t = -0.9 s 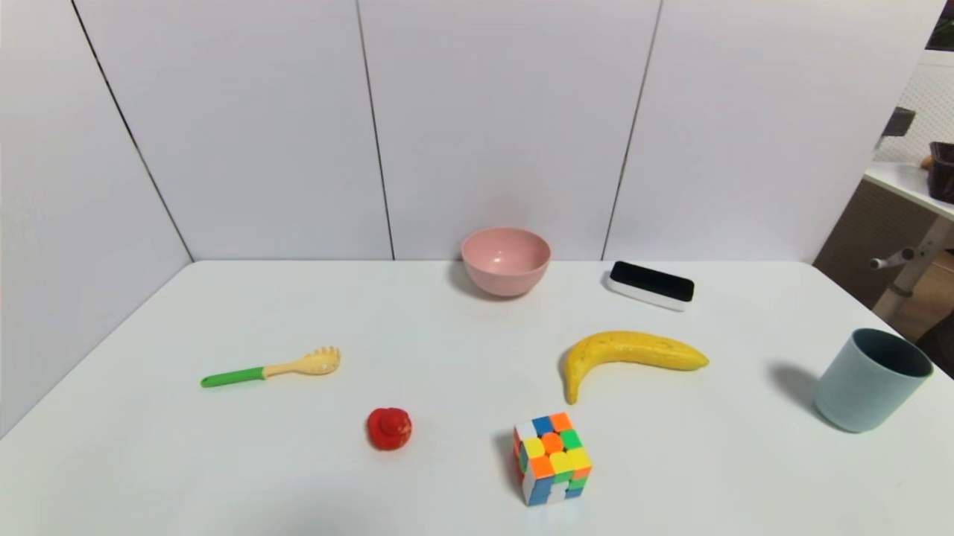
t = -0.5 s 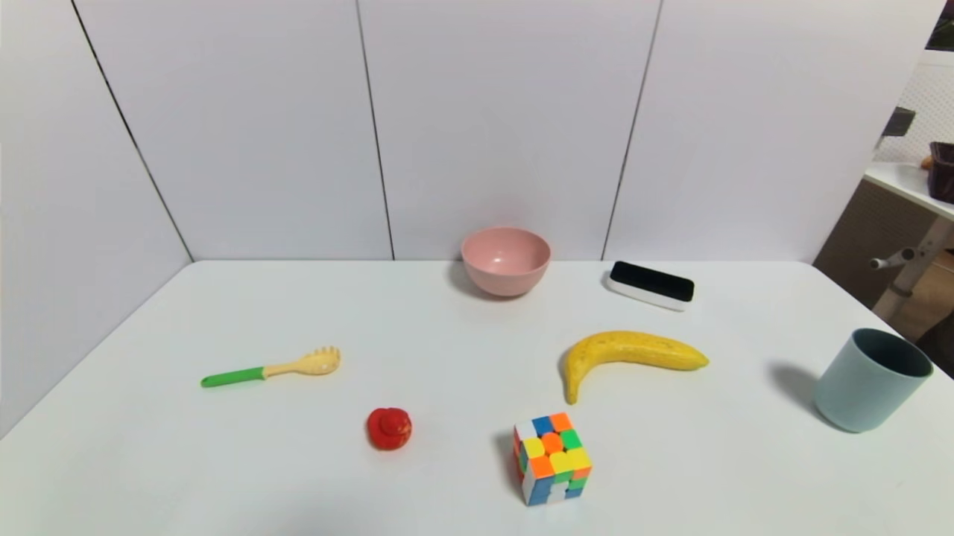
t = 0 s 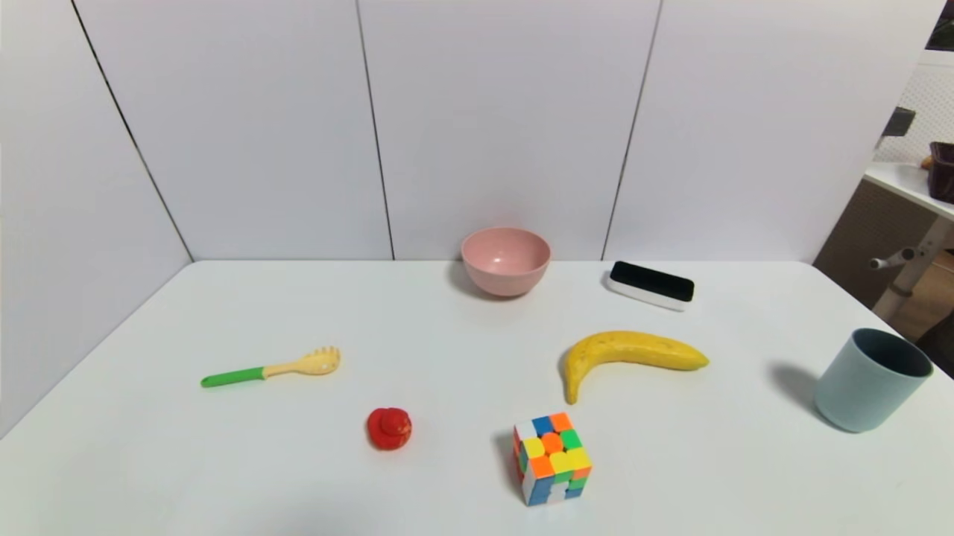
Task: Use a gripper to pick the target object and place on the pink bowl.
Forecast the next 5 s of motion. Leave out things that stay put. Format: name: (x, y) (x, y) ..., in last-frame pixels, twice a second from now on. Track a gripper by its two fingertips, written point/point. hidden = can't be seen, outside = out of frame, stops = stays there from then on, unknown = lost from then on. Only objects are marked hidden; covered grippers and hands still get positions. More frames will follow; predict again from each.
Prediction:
blue-gray cup: (872, 380) (872, 380) (872, 380) (872, 380) (872, 380) (872, 380) (868, 368) (857, 339) (823, 306) (723, 267) (623, 227)
black robot gripper: outside outside outside (868, 395)/(947, 396) (843, 382)/(930, 381) (818, 369)/(913, 366) (802, 352)/(897, 348) (797, 327)/(881, 324) (768, 299)/(842, 297) (676, 262)/(740, 260) (584, 226)/(638, 224)

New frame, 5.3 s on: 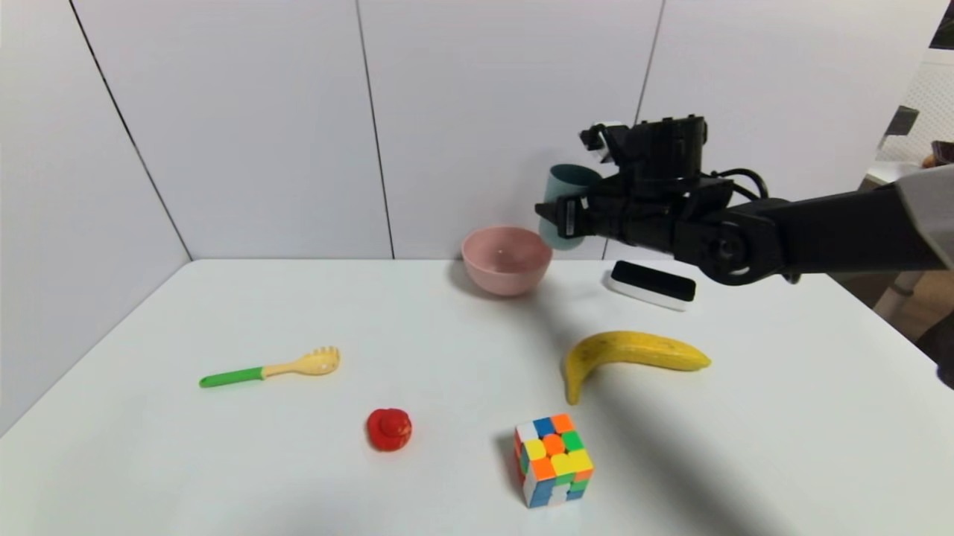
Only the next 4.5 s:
blue-gray cup: (569, 205) (530, 215) (512, 223) (509, 230) (508, 243) stops
black robot gripper: (535, 207)/(584, 204) (498, 217)/(545, 214) (483, 225)/(527, 222) (481, 232)/(524, 228) (478, 235)/(531, 230) (507, 203)/(566, 199) outside outside outside outside

